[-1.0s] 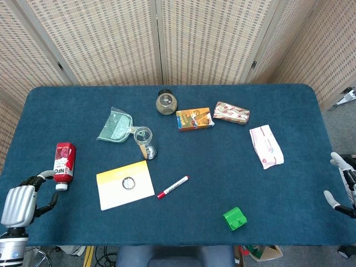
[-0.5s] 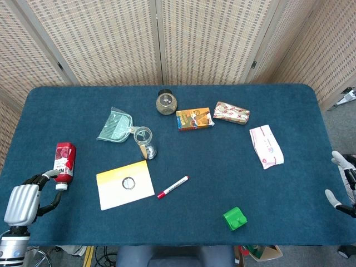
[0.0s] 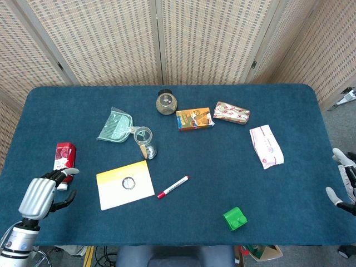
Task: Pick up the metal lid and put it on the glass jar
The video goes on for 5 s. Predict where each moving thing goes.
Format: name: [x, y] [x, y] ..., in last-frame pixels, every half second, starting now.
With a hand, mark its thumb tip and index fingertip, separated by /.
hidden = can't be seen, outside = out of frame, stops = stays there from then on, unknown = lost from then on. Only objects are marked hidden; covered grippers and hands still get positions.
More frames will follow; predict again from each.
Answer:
round metal lid: [128, 183] [128, 183] [128, 183] [128, 183] [128, 183] [123, 184] [119, 184] stops
left robot hand: [75, 191]/[78, 171] [100, 197]/[107, 181] [120, 201]/[132, 184] [128, 202]/[140, 187] [124, 202]/[136, 187] [113, 201]/[126, 187] [108, 199]/[119, 186] [113, 192]/[120, 181] [117, 188]/[121, 176] [119, 187]/[121, 179] [120, 185]/[120, 180]

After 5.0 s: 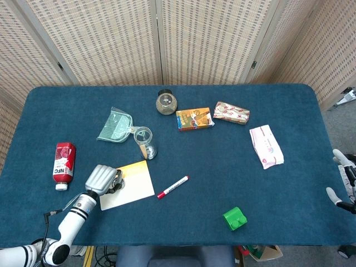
round metal lid: [118, 184] [117, 183] [118, 178] [117, 156] [130, 141] [139, 135] [141, 134] stops
left robot hand: [120, 185]/[120, 180] [119, 185]/[118, 180] [118, 178]/[118, 173] [117, 156]/[117, 151] [130, 141]/[130, 135] [140, 134]/[139, 128] [142, 133]/[142, 127] [142, 133]/[143, 127] [141, 131]/[144, 124] [127, 131]/[131, 121] [110, 133]/[112, 120]
right robot hand: [328, 189]/[334, 150] [327, 189]/[334, 150] [328, 188]/[334, 150] [327, 186]/[333, 147] [327, 186]/[333, 147] [329, 187]/[336, 148] [331, 188]/[339, 149] [333, 189]/[340, 150] stops

